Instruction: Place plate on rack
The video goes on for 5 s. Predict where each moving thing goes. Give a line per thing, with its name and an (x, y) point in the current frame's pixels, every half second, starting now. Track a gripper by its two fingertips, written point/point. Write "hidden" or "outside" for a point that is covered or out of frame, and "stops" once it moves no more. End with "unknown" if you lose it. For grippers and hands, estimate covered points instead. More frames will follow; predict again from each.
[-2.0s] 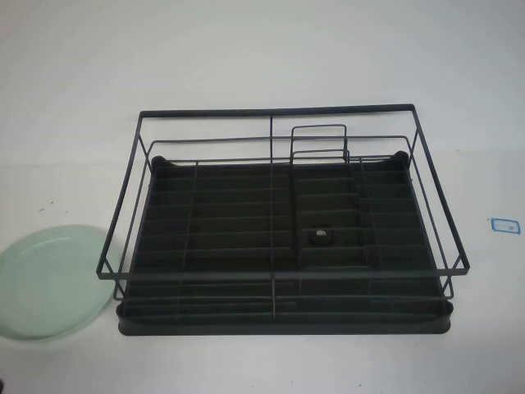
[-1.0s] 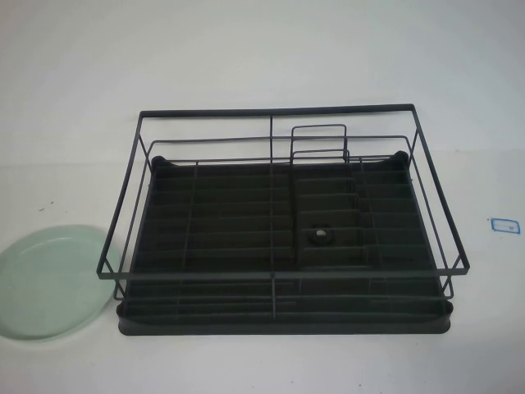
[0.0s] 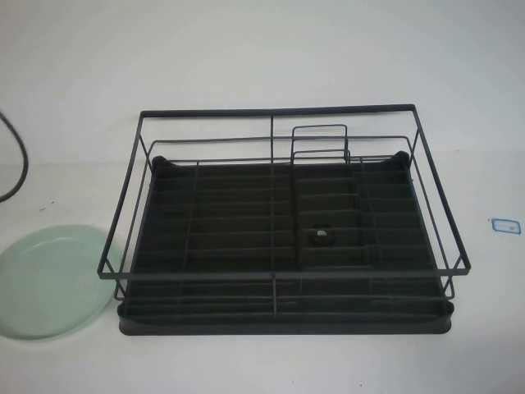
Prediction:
light green plate: (53, 282) (53, 282) (56, 276) (58, 268) (55, 247) (32, 178) (40, 102) (122, 33) (216, 70) (252, 77) (257, 76)
robot's left gripper: outside outside outside outside/(15, 274) (4, 279)/(5, 279) outside outside (44, 9)/(44, 9) (136, 34)/(137, 34) (154, 37)/(154, 38) (158, 36)/(159, 36)
robot's right gripper: outside outside outside outside outside outside outside outside outside (422, 27)/(421, 18) (386, 41)/(385, 41)

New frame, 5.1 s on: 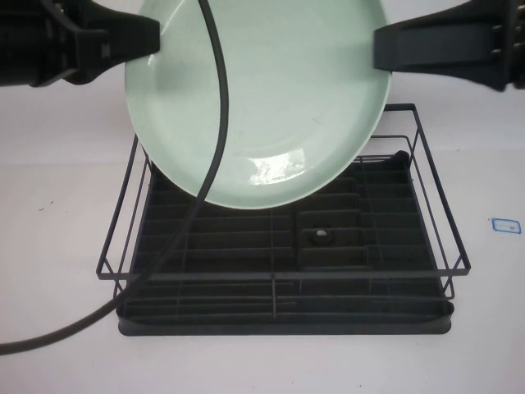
light green plate: (258, 76) (272, 109) (319, 130) (367, 140) (353, 173) (352, 166) (353, 149) (355, 132) (355, 115) (348, 97) (344, 93)
robot's left gripper: (158, 36)/(159, 36) (161, 47)/(180, 52) outside outside outside outside outside outside outside stops
robot's right gripper: (370, 51)/(370, 52) (347, 77)/(349, 74) (384, 132)/(386, 127) (416, 104)/(418, 96) (400, 127)/(402, 119) (396, 118)/(399, 111) (397, 110)/(399, 103) (394, 106)/(397, 100) (398, 91)/(401, 84) (389, 79)/(392, 72) (382, 63)/(386, 56)

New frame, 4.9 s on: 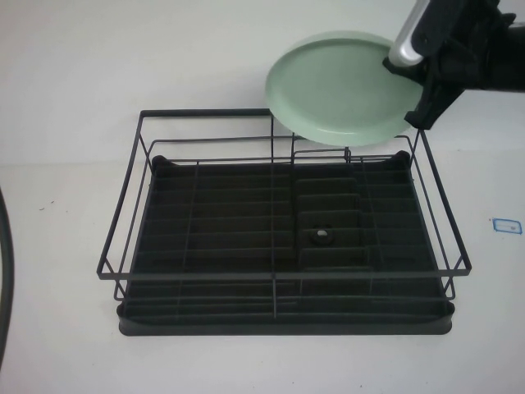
light green plate: (346, 89) (336, 112) (328, 131) (325, 144) (322, 157) stops
robot's right gripper: (387, 62)/(390, 56) (371, 81)/(374, 75) (360, 112)/(363, 106) (352, 121)/(359, 109) (339, 99)/(359, 66) outside outside outside outside outside outside

